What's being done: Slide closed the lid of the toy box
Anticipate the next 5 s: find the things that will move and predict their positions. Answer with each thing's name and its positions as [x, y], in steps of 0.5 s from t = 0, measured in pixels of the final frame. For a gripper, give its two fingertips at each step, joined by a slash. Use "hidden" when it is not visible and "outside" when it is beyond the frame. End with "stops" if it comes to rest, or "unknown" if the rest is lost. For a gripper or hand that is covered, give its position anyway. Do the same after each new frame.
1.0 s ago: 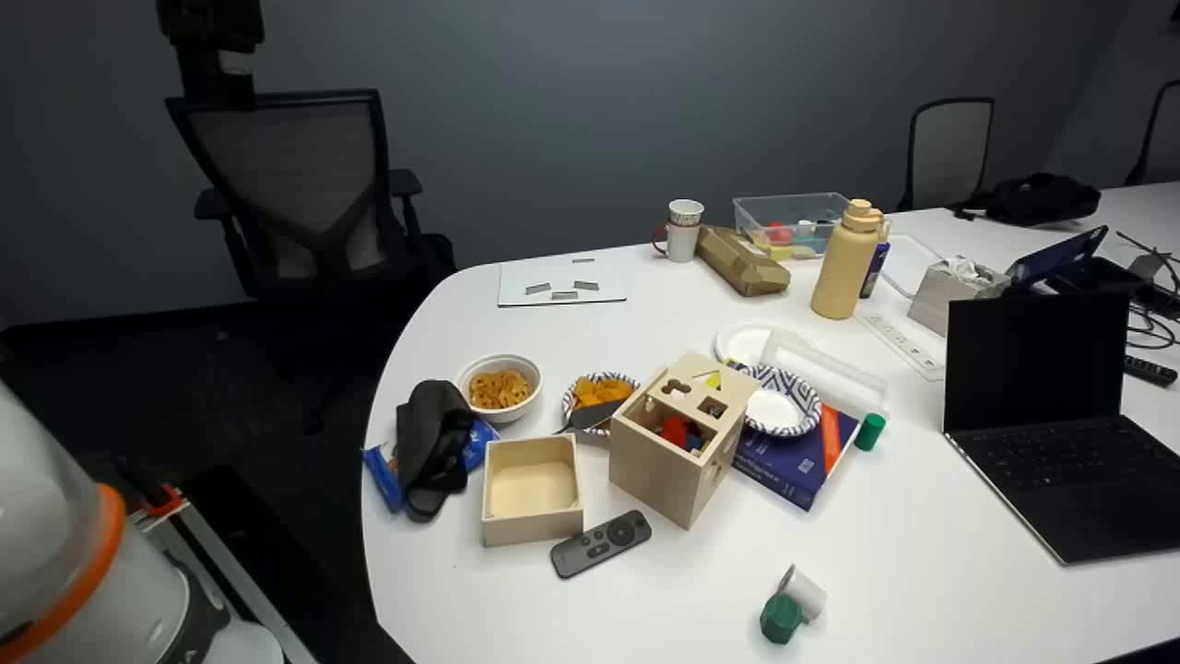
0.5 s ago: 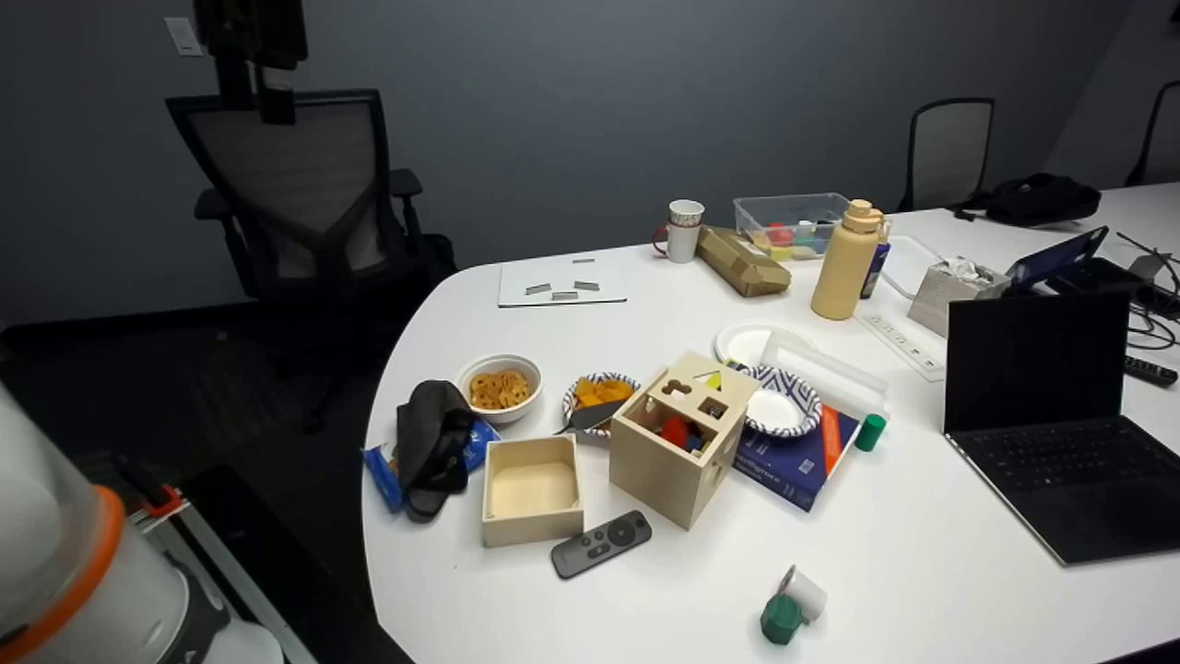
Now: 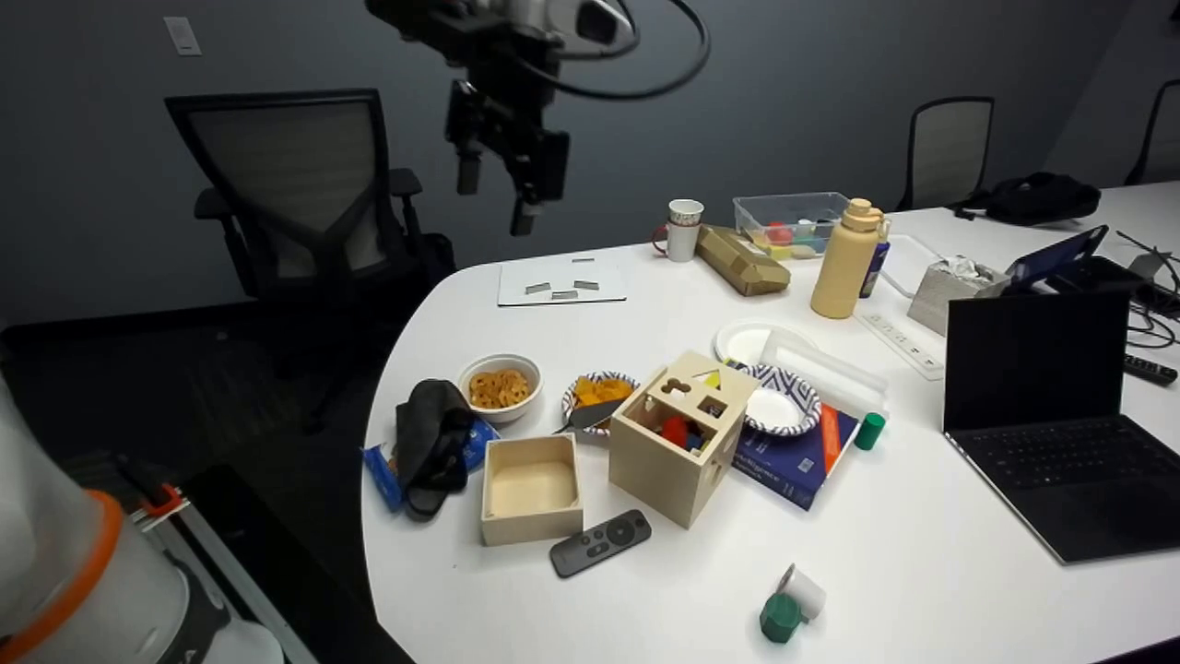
wooden lid with shape cutouts: [702, 389] [702, 389] [702, 389] [702, 389] [702, 389] [702, 389] [702, 390] [697, 395] [690, 403] [684, 411] [680, 417]
gripper: [523, 238]/[473, 200] [617, 312]/[571, 277] [681, 324]/[637, 294] [729, 348]/[685, 322] [747, 366]/[705, 340] [749, 375]/[708, 351] [748, 380]/[706, 358] [746, 381]/[704, 362] [744, 391]/[701, 372] [740, 396]/[696, 377] [737, 406]/[692, 385]

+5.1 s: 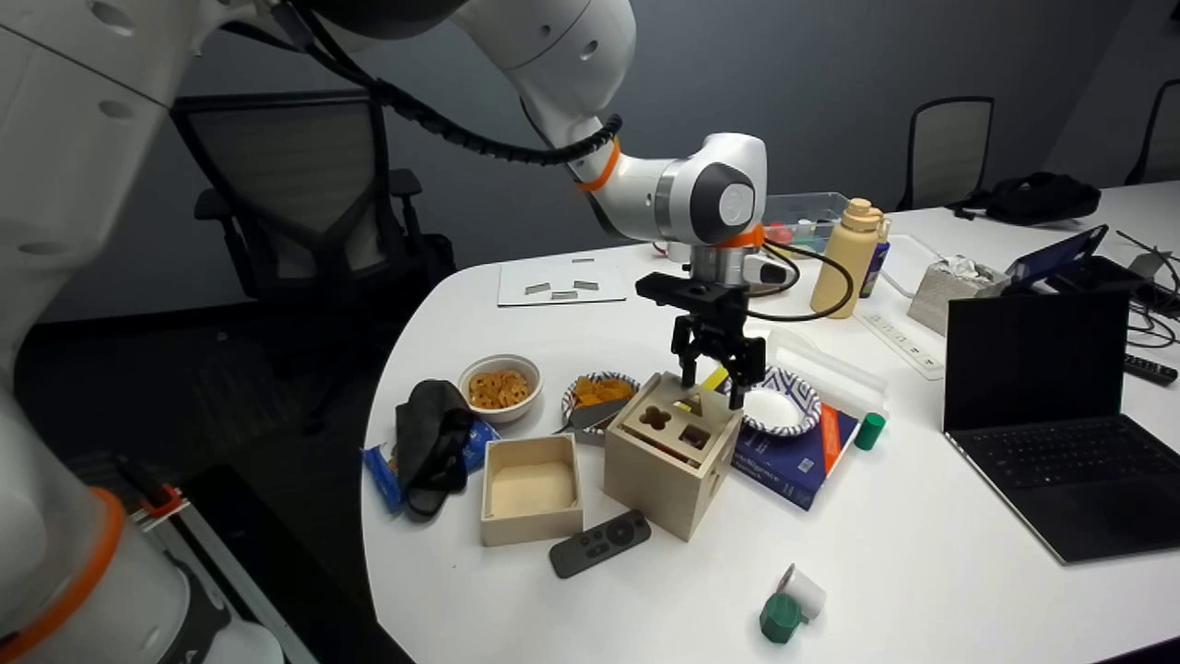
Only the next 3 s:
gripper: [737, 408]/[692, 387] [739, 401]/[695, 380] [738, 401]/[694, 379] [736, 404]/[693, 381] [729, 411]/[685, 389] [721, 420]/[677, 397] [710, 374]/[667, 352]

